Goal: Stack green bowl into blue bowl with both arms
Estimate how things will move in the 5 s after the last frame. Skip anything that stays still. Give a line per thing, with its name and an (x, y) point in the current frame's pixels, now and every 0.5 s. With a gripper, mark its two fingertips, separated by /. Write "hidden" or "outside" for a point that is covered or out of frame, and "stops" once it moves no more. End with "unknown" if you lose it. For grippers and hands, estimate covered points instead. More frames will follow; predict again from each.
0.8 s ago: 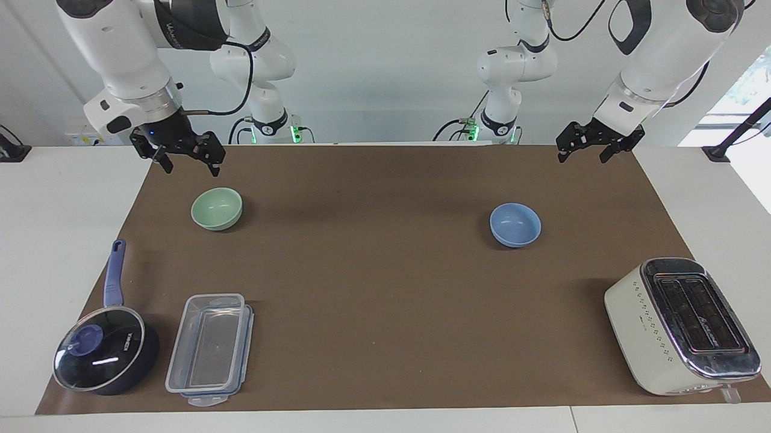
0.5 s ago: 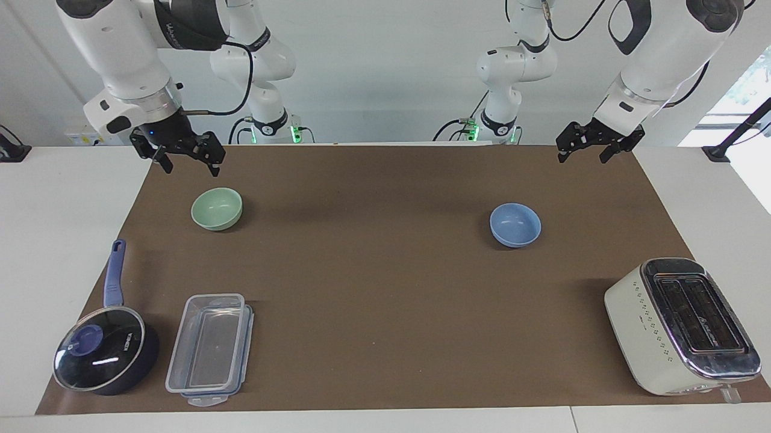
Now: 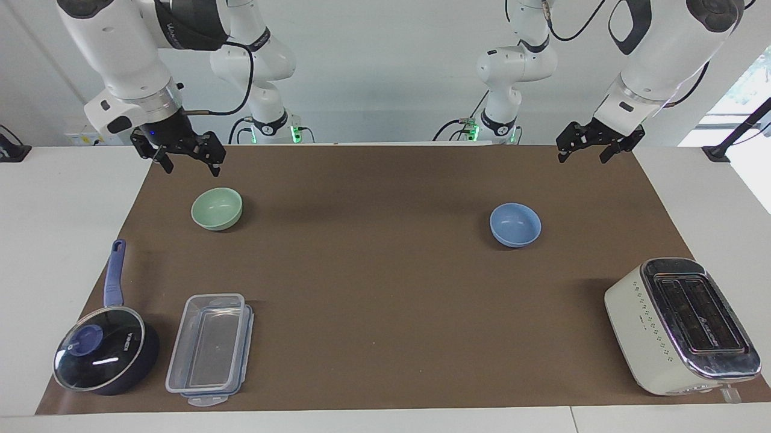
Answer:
green bowl: (217, 209) (217, 209) (217, 209) (217, 209) (217, 209) (218, 210) (220, 212) (256, 201) (328, 200) (376, 210) (383, 212)
blue bowl: (516, 225) (516, 225) (516, 225) (514, 225) (496, 226) (443, 223) (385, 221) stops
robot's left gripper: (564, 159)/(603, 159) (556, 187)/(593, 186) (529, 224)/(559, 224) (527, 226)/(541, 227) (535, 227)/(537, 227) (452, 220)/(453, 220) (407, 219)/(408, 219) (400, 221)/(418, 219) (478, 216)/(512, 211) (562, 184)/(599, 183) (571, 162)/(611, 163)
robot's right gripper: (172, 170)/(215, 173) (165, 178)/(207, 181) (168, 190)/(205, 192) (178, 199)/(211, 199) (175, 211)/(207, 210) (188, 214)/(201, 213) (196, 213)/(198, 213) (230, 205)/(231, 205) (301, 204)/(303, 204) (352, 216)/(354, 215) (357, 218)/(359, 217)

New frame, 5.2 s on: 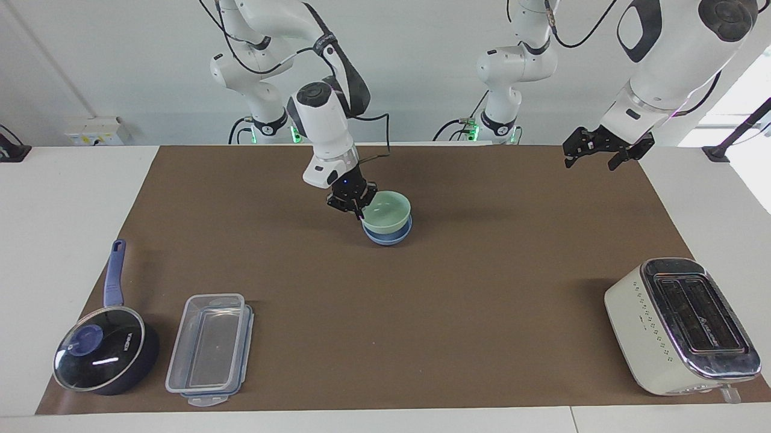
robot's right gripper: (360, 219)/(361, 218) (360, 221)/(362, 221) (363, 220)/(364, 220) (360, 221)/(368, 218) (322, 209)/(355, 202) (242, 203)/(277, 203) (198, 196)/(234, 201) (180, 188)/(220, 194) (160, 177)/(201, 182) (167, 175)/(209, 179) (167, 170)/(209, 175)

